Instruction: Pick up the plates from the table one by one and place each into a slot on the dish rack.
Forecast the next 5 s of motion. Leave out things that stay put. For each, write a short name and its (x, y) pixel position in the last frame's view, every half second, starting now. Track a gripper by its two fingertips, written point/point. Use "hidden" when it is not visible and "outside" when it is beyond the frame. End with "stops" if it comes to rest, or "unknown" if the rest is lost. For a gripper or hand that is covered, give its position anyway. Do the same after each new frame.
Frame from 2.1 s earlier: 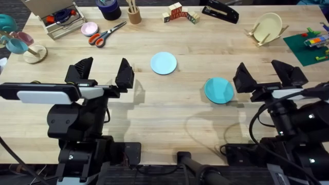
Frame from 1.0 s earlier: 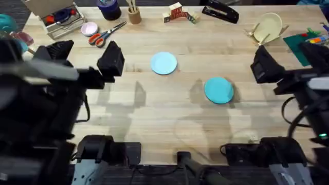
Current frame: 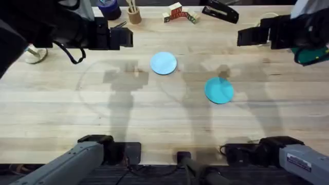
robot's left gripper: (95, 42)/(124, 42) (121, 41)/(121, 41) (148, 42)/(148, 42) (152, 51)/(152, 51) (154, 55)/(154, 55) (157, 60)/(157, 60) stops
robot's right gripper: (242, 40)/(272, 38) (241, 41)/(271, 38) (241, 41)/(271, 38) (241, 41)/(271, 38) (241, 41)/(271, 38) (241, 41)/(271, 38) (241, 41)/(271, 38) (230, 42)/(255, 40) (193, 42)/(212, 43) (175, 49)/(192, 54) (165, 51)/(181, 58)

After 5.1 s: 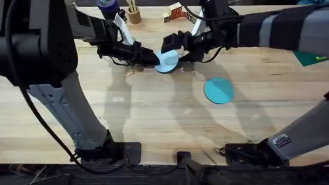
light blue plate: (166, 61) (164, 60) (165, 59) (182, 51) (215, 40) (239, 36) (264, 32) (295, 12) (313, 0) (308, 0) (304, 3)
robot's left gripper: (158, 61)/(158, 61) (158, 61)/(158, 61) (158, 60)/(158, 60) (151, 54)/(151, 54) (152, 48)/(152, 48) (158, 54)/(158, 54) (143, 44)/(169, 62) stops
robot's right gripper: (164, 52)/(179, 59) (162, 58)/(170, 62) (167, 61)/(167, 61) (186, 53)/(186, 53) (227, 44)/(227, 44) (254, 45)/(254, 45) (271, 36)/(271, 36) (319, 1)/(319, 1) outside outside (314, 0)/(314, 0)

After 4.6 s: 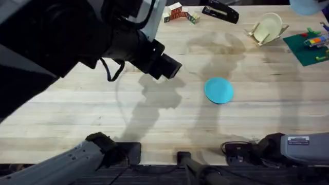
light blue plate: (306, 0) (303, 3) (296, 8) (288, 12) (283, 14) (281, 16) (280, 17) (280, 17) (280, 17) (280, 18) (283, 15)
robot's right gripper: outside (313, 2)/(313, 2) (308, 0)/(308, 0) (293, 12)/(293, 12) (289, 14)/(289, 14) (285, 18)/(285, 18) (285, 19)/(285, 19) (284, 19)/(284, 19) (284, 19)/(284, 19) (285, 20)/(285, 20) (292, 12)/(292, 12)

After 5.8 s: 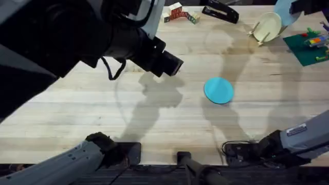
light blue plate: (287, 11) (281, 13) (280, 14) (284, 11) (285, 11) (285, 11) (283, 13) (280, 14) (277, 16) (272, 22) (271, 22)
robot's right gripper: (293, 10)/(294, 10) (284, 15)/(284, 15) (285, 14)/(285, 14) (287, 13)/(287, 13) (293, 11)/(293, 11) (293, 12)/(293, 12) (288, 13)/(288, 13) (284, 16)/(284, 16) (282, 15)/(282, 15) (281, 16)/(284, 15) (282, 15)/(285, 14)

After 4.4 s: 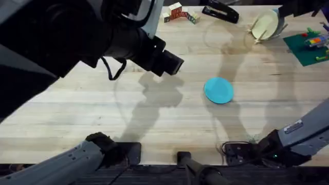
robot's left gripper: (144, 43)/(171, 59) (144, 43)/(171, 59) (144, 43)/(171, 59) (144, 43)/(171, 59) (144, 43)/(171, 59) (151, 47)/(178, 63) (181, 53)/(189, 58) (210, 64)/(210, 64) (214, 73)/(214, 73) (219, 84)/(219, 84) (217, 87)/(217, 87)
robot's right gripper: (281, 16)/(284, 15) (281, 16)/(284, 15) outside outside outside (275, 65)/(309, 63) (262, 79)/(291, 80) stops

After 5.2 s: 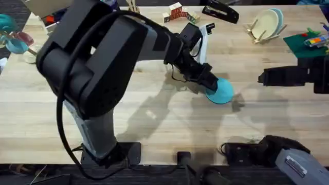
robot's right gripper: (262, 79)/(291, 80) (262, 80)/(291, 80) (261, 80)/(290, 82) (257, 81)/(280, 90) (249, 83)/(263, 95) (242, 84)/(253, 95) (236, 90)/(247, 101) (236, 88)/(246, 99) (227, 84)/(237, 94) (222, 83)/(228, 90) (225, 88)/(226, 88)

